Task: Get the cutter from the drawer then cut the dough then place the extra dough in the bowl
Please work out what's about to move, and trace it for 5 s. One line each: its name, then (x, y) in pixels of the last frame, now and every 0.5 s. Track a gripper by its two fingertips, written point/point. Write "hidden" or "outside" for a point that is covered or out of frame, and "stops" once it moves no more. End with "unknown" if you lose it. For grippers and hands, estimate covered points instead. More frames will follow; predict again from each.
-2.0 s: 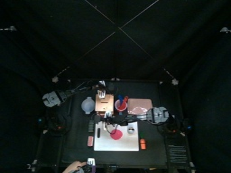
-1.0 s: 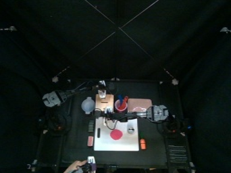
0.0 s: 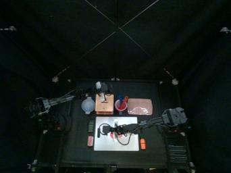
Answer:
small metal dough cutter: hidden hidden (131, 130) (131, 130) (129, 131) (124, 132) (119, 133) (117, 133) stops
left gripper: (109, 95)/(108, 94) (112, 108)/(112, 107) (109, 118)/(109, 117) (107, 119)/(107, 119) (105, 119)/(105, 118) (102, 118)/(102, 117) (100, 118)/(100, 117) (98, 117)/(98, 117) stops
right gripper: (112, 128)/(113, 130) (124, 128)/(125, 134) (129, 126)/(130, 135) (128, 127)/(130, 135) (127, 128)/(128, 133) (122, 129)/(123, 134) (117, 130)/(118, 135) (115, 131)/(116, 136) (115, 131)/(116, 136) (114, 129)/(115, 137) (112, 127)/(114, 136)

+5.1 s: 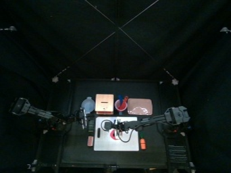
left gripper: (98, 117)/(98, 116) (100, 117)/(100, 116) (108, 121)/(108, 120) (110, 135)/(112, 131) (111, 136)/(112, 131) (112, 135)/(113, 130) stops
right gripper: (112, 126)/(114, 136) (122, 125)/(123, 135) (127, 122)/(128, 132) (125, 124)/(126, 133) (121, 127)/(122, 136) (119, 128)/(120, 137) (118, 129)/(119, 138) (117, 128)/(118, 136) (117, 127)/(117, 135) (117, 128)/(117, 136) (117, 129)/(117, 137)

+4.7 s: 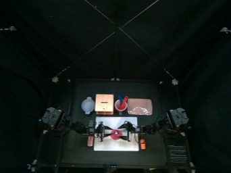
right gripper: (117, 129)/(117, 137) (117, 129)/(117, 138) (117, 130)/(118, 138) (118, 131)/(118, 138) (118, 132)/(119, 138) stops

